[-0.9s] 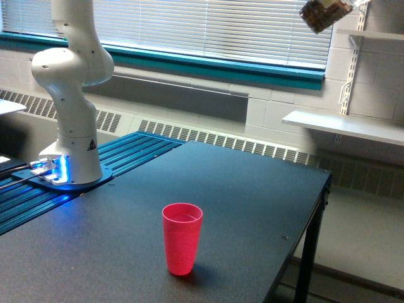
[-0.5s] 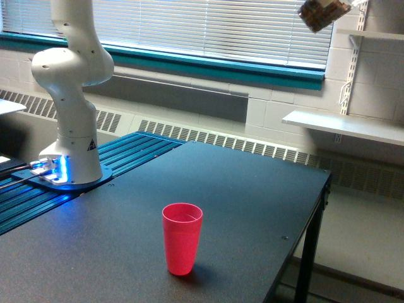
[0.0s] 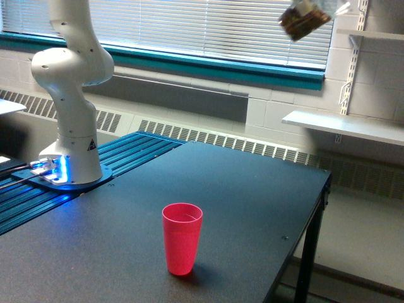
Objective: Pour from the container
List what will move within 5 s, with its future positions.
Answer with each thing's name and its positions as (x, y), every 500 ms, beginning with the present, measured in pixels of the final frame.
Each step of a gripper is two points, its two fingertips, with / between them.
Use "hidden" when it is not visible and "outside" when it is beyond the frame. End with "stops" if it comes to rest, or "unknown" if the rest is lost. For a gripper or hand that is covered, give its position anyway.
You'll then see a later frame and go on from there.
clear plastic cup: (312, 9) (266, 43) (226, 78) (200, 101) (179, 125) (165, 148) (164, 166) (173, 174) (179, 179) (182, 180) (183, 180)
brown almonds: (304, 22) (256, 57) (215, 87) (193, 108) (174, 129) (161, 150) (161, 168) (170, 177) (177, 185) (181, 188) (182, 190)
gripper: (313, 11)/(314, 11) (266, 45)/(268, 45) (221, 81)/(224, 80) (193, 106)/(196, 105) (172, 125)/(176, 125) (159, 149)/(163, 148) (157, 164)/(161, 163) (165, 171)/(168, 170) (169, 174)/(172, 173) (173, 175)/(177, 174) (175, 175)/(178, 174)

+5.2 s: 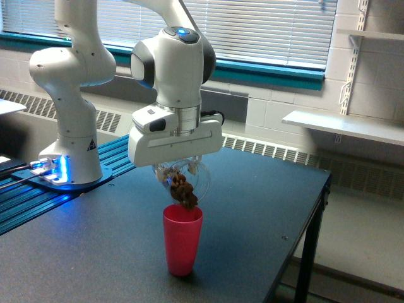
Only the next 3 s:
clear plastic cup: (184, 180) (181, 181) (175, 179) stops
brown almonds: (182, 190) (179, 189) (172, 188) (171, 191) hidden hidden hidden
gripper: (175, 175)/(178, 174) (173, 176)/(176, 175) (167, 175)/(171, 174) stops

